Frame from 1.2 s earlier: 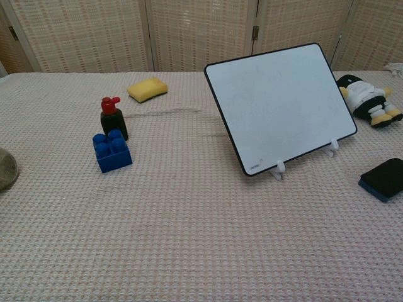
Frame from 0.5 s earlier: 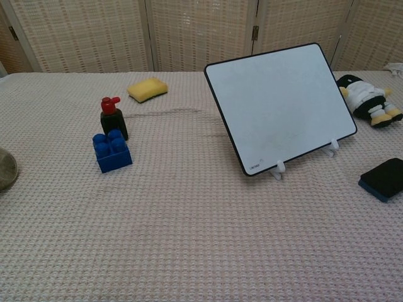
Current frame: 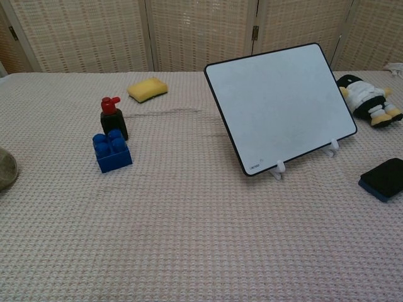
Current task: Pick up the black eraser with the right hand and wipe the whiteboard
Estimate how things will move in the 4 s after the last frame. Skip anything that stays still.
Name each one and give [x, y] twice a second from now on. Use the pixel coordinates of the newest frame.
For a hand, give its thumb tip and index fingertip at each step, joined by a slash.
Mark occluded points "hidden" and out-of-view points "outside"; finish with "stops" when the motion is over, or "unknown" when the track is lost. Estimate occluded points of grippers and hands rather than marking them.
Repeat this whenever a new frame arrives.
black eraser with blue base: [386, 179] [386, 179] [386, 179] [386, 169] [364, 135] [326, 104] [302, 97] stops
right robot hand: outside [402, 181]/[383, 148] [402, 193]/[367, 167] [399, 180]/[373, 160] [373, 147]/[352, 125] [332, 119]/[317, 94] [305, 111]/[294, 87] [311, 107]/[302, 49] [370, 112]/[356, 42]

